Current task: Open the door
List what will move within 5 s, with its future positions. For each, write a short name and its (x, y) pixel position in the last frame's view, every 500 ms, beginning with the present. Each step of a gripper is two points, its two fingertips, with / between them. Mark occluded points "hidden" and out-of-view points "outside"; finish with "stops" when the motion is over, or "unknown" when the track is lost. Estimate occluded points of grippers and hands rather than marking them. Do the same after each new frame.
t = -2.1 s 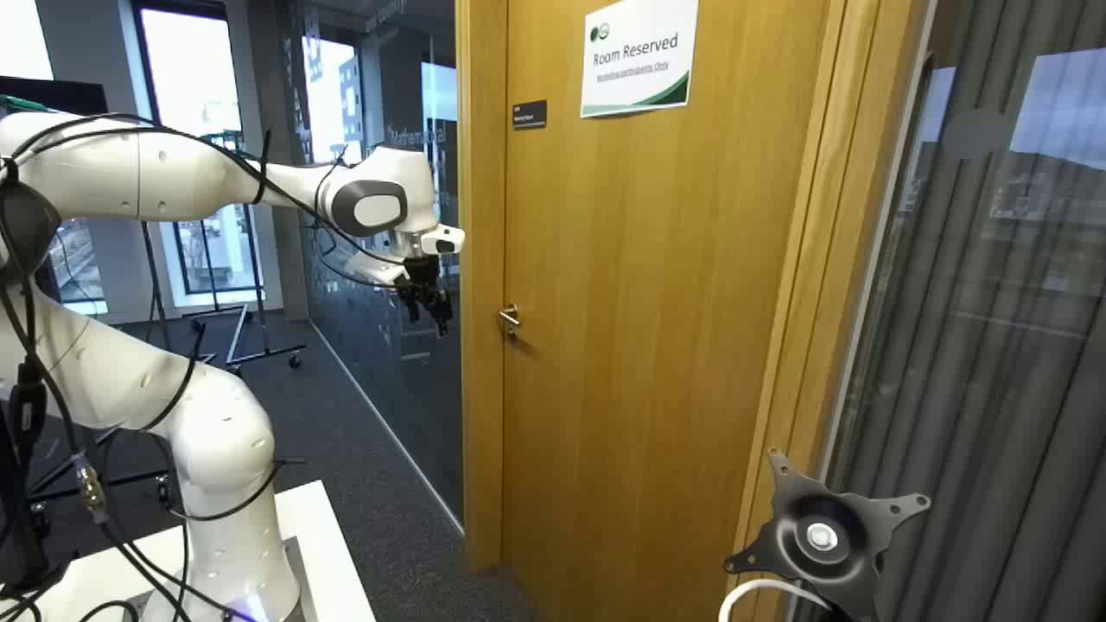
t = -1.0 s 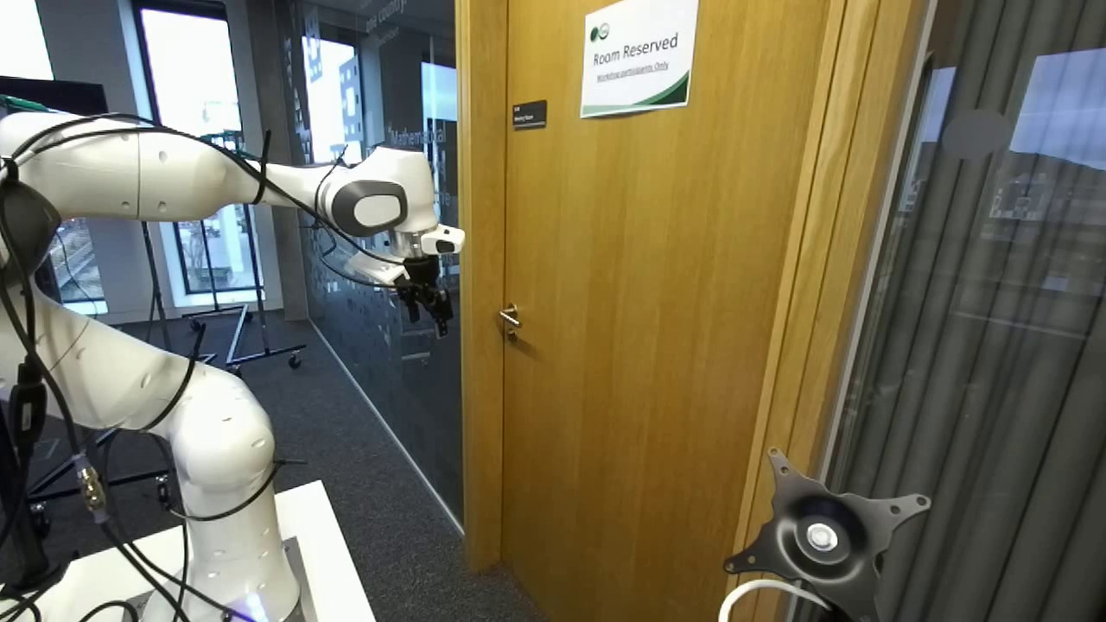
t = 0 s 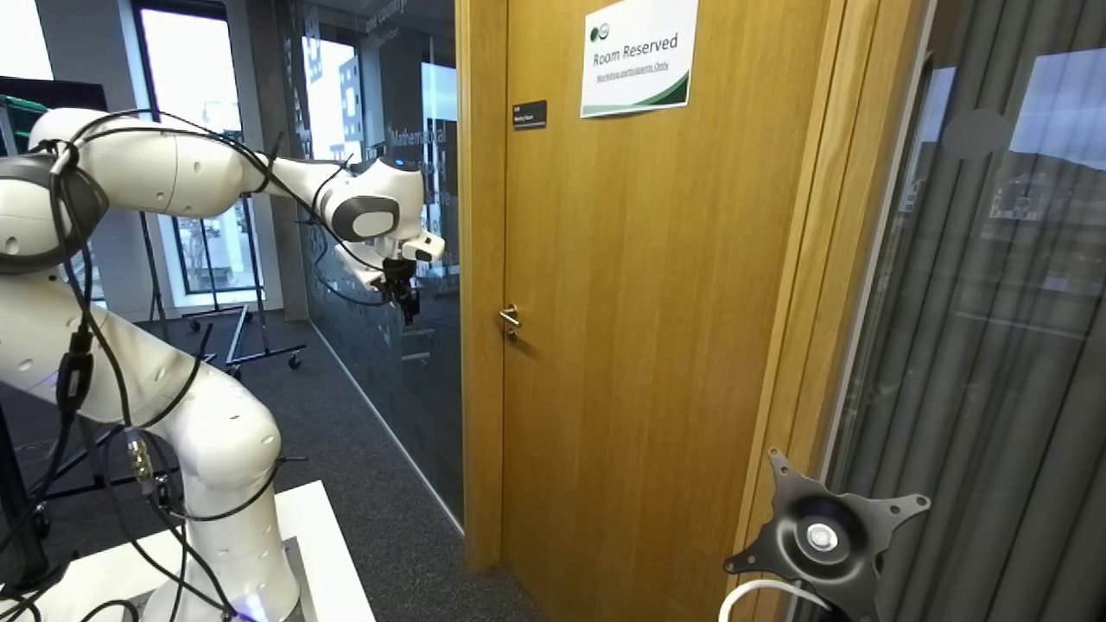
gripper: (408, 324)/(390, 302) (402, 306)/(393, 281) (402, 305)/(393, 280) (411, 305)/(409, 279) (446, 292)/(451, 264) (470, 303)/(482, 276) (463, 306)/(476, 281) (462, 314)/(476, 289) (454, 309)/(471, 287) (471, 290)/(489, 267) (483, 293)/(500, 270)

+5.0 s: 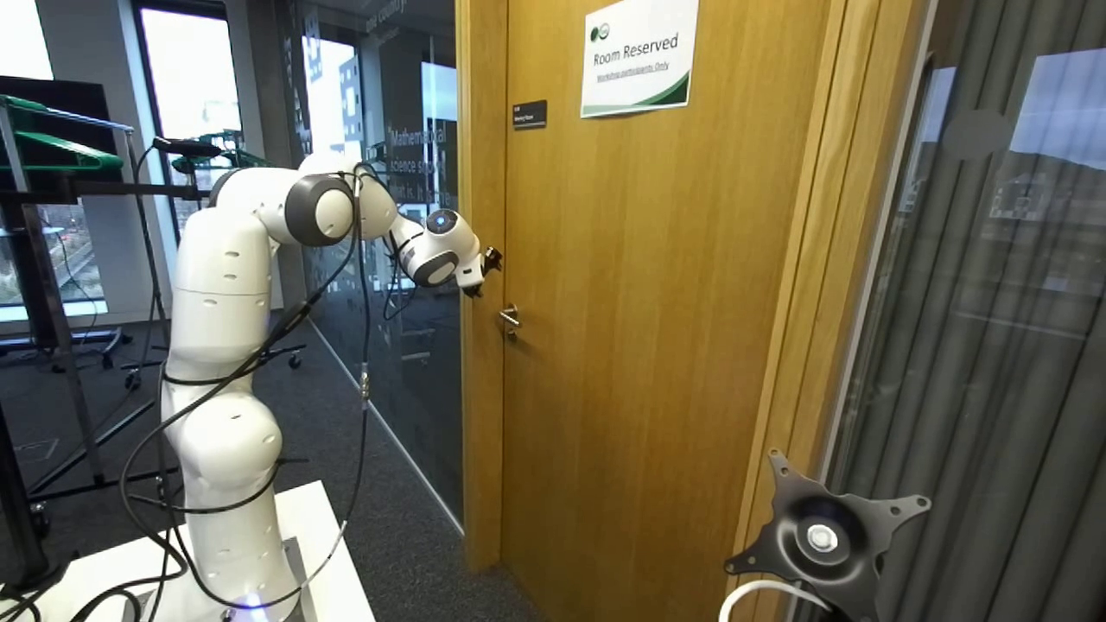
gripper: (483, 293)/(500, 270) (489, 307)/(504, 282) (500, 316)/(515, 292) (503, 316)/(521, 293) (501, 314)/(518, 290) (505, 320)/(521, 296) (504, 324)/(519, 300) (503, 326)/(519, 303) (503, 326)/(516, 307) stops

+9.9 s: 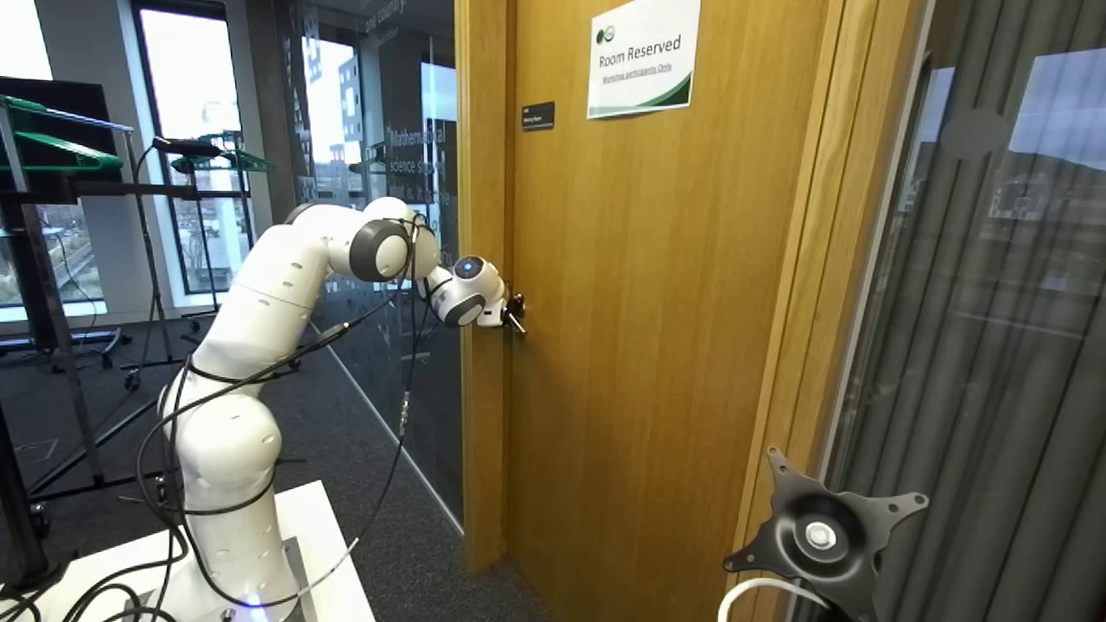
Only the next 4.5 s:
gripper: (514, 323)/(518, 318) (517, 319)/(521, 314) (490, 324)/(494, 318) (487, 331)/(497, 319) (485, 333)/(498, 317) (493, 312)/(508, 290) (537, 309)/(550, 284) (510, 326)/(520, 302) (497, 325)/(507, 301) (498, 325)/(507, 301)

